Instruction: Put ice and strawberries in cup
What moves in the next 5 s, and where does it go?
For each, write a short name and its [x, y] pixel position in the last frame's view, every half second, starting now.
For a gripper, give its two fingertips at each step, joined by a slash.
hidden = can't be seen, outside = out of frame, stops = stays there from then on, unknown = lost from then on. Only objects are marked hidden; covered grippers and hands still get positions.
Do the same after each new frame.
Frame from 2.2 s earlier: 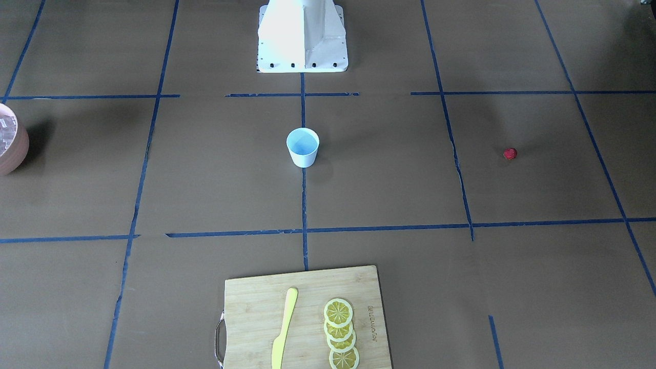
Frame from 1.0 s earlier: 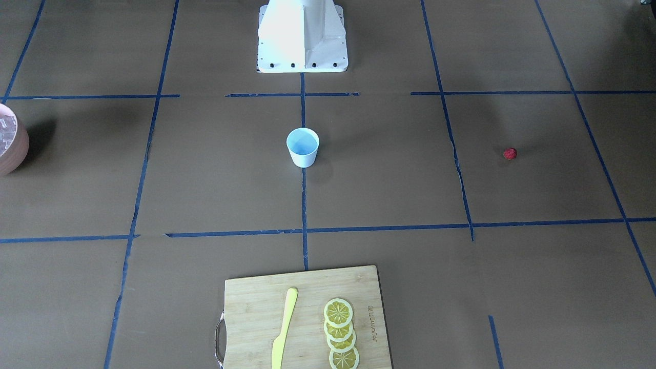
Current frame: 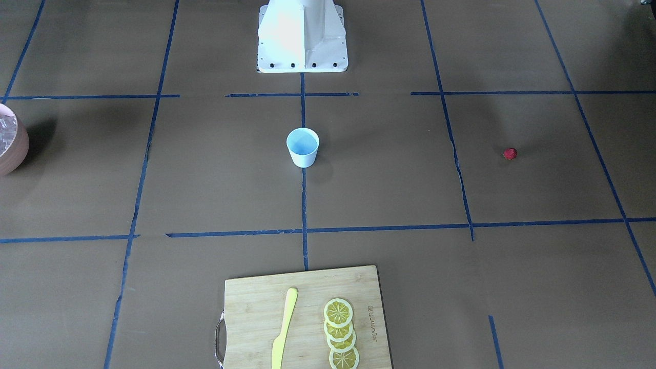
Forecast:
clear ice cube: hidden hidden hidden hidden hidden [10, 160] [126, 155] [234, 149] [264, 146] hidden hidden
left gripper: outside outside outside outside outside [8, 165]/[17, 161] [122, 159]/[133, 156] [228, 153]/[241, 151] [262, 147]/[277, 146] [273, 142]/[296, 142] [280, 138]/[310, 138]

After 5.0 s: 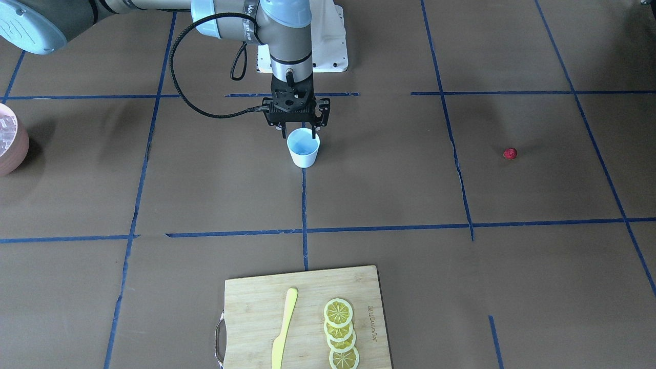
left gripper: [284, 137]/[314, 137] [242, 147]/[281, 144] [204, 156]/[250, 150] outside outside outside outside outside outside outside outside

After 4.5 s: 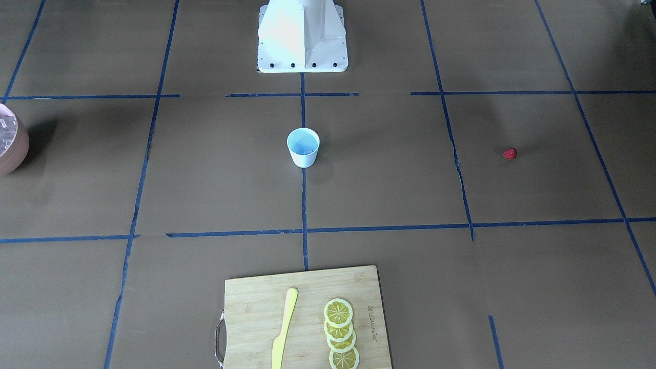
clear ice cube: hidden hidden hidden hidden hidden hidden [194, 134] [244, 136] [294, 138] [305, 142] [304, 148]
left gripper: outside outside outside outside outside outside [188, 138]/[203, 136] [238, 139]/[253, 139] [287, 140]/[302, 141] [295, 139]/[317, 141] [288, 136]/[321, 140]

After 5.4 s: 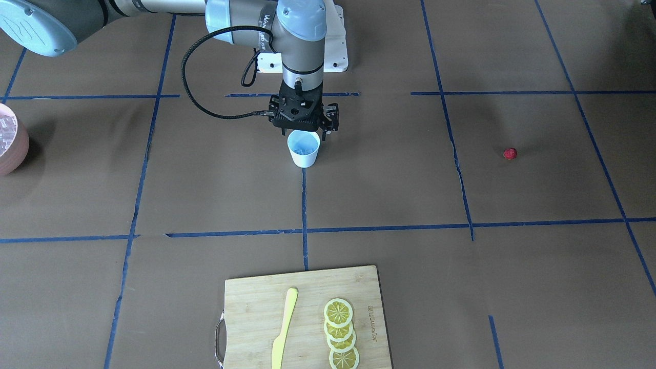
left gripper: [284, 134]/[324, 139] [170, 138]/[214, 141] [55, 142]/[105, 142] [1, 140]/[33, 137] [0, 135]/[12, 131] outside outside outside outside outside outside

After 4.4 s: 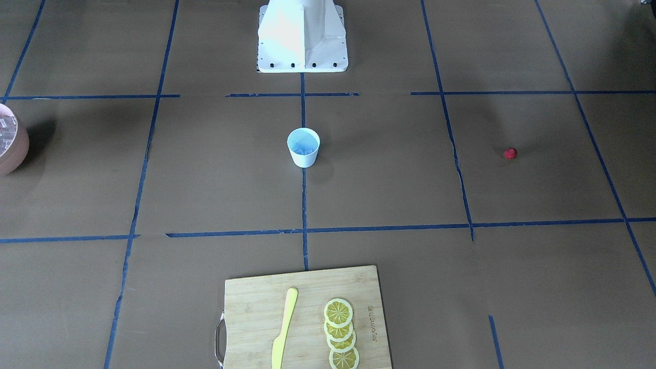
clear ice cube: hidden hidden [33, 138] [98, 136] [223, 132] [286, 131] [304, 133] [304, 141] [304, 150] stops
left gripper: outside outside [29, 140]/[42, 138] [93, 138]/[107, 137] [217, 135]/[230, 134] [280, 134]/[293, 134] [296, 134]/[311, 135] [292, 131]/[320, 134] [287, 128]/[328, 132] [271, 138]/[313, 140] [260, 144]/[304, 146]

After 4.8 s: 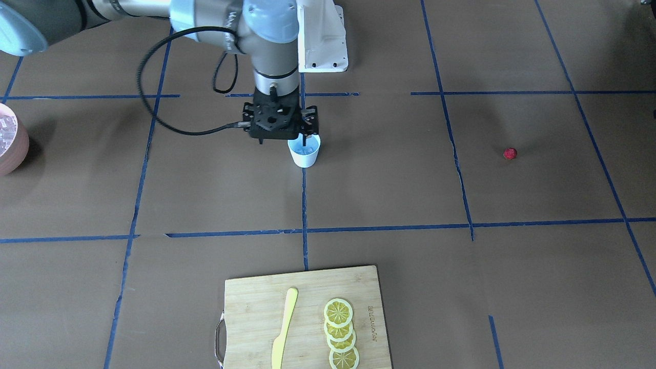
right gripper: outside outside outside outside [576, 139]/[616, 148] [542, 140]/[580, 146] [510, 141]/[546, 145] [502, 148]/[537, 150] [495, 154]/[529, 156] [496, 155]/[524, 157] [491, 150]/[513, 152]

